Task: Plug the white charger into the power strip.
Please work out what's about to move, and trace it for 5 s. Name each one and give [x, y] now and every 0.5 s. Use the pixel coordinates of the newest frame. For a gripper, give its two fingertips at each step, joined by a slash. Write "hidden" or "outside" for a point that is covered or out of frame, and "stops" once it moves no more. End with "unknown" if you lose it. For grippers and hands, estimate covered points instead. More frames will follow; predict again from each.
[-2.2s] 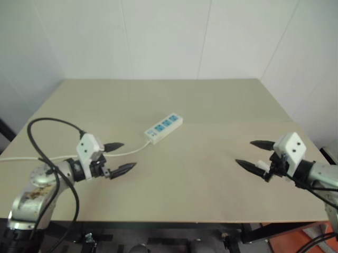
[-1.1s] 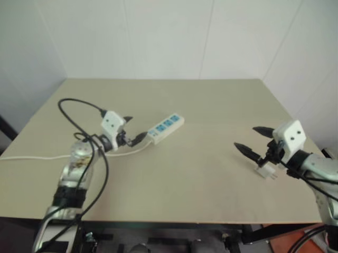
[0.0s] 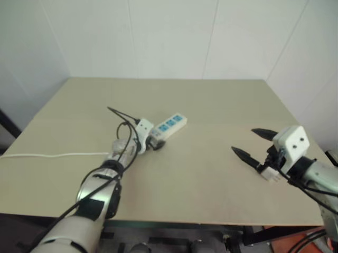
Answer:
white power strip with blue sockets: [168, 128] [176, 134] [181, 145] [183, 162] [183, 169] [184, 170] [186, 172] [189, 177] [193, 179] stops
left gripper: [153, 132]/[165, 142] [157, 135]/[169, 148] [162, 142]/[171, 158] [166, 153]/[172, 172] [168, 159]/[172, 179] [169, 162]/[172, 181] [169, 163]/[173, 181] [172, 165]/[175, 185] [175, 167]/[178, 188] stops
right gripper: [250, 130]/[231, 147] [253, 130]/[232, 147] [252, 130]/[232, 147] [249, 130]/[230, 148] [248, 129]/[229, 147] [248, 130]/[230, 149] [250, 129]/[232, 150] [256, 125]/[240, 141] [265, 140]/[253, 149] [269, 157]/[261, 163] [268, 165]/[260, 171]

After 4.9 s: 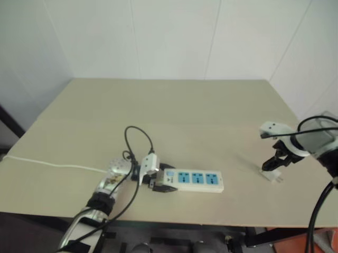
white charger: [271, 173] [271, 173] [270, 172] [269, 172] [234, 148] [201, 151] [179, 162] [177, 164] [177, 166] [178, 167] [181, 169]
right gripper: [269, 163]/[262, 170] [263, 169]/[255, 176] [261, 168]/[252, 174] [261, 166]/[255, 172] [226, 141]/[221, 147] [195, 142]/[191, 150] [173, 154]/[170, 163] [171, 156]/[169, 165] [171, 158]/[168, 167] [172, 159]/[170, 168] [175, 162]/[173, 171]

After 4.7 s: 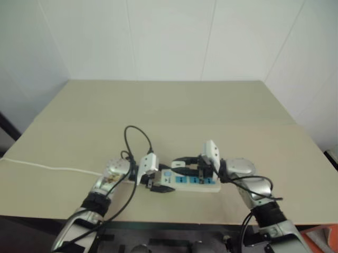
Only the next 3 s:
left gripper: [173, 169]/[176, 190] [174, 169]/[177, 190] [173, 169]/[176, 190] [172, 169]/[175, 190] [167, 165]/[169, 187] [154, 160]/[156, 182] [135, 152]/[141, 174]
right gripper: [173, 160]/[171, 169] [177, 163]/[175, 172] [177, 163]/[175, 173] [180, 162]/[178, 180] [185, 159]/[182, 179] [206, 157]/[201, 177] [238, 157]/[230, 176]

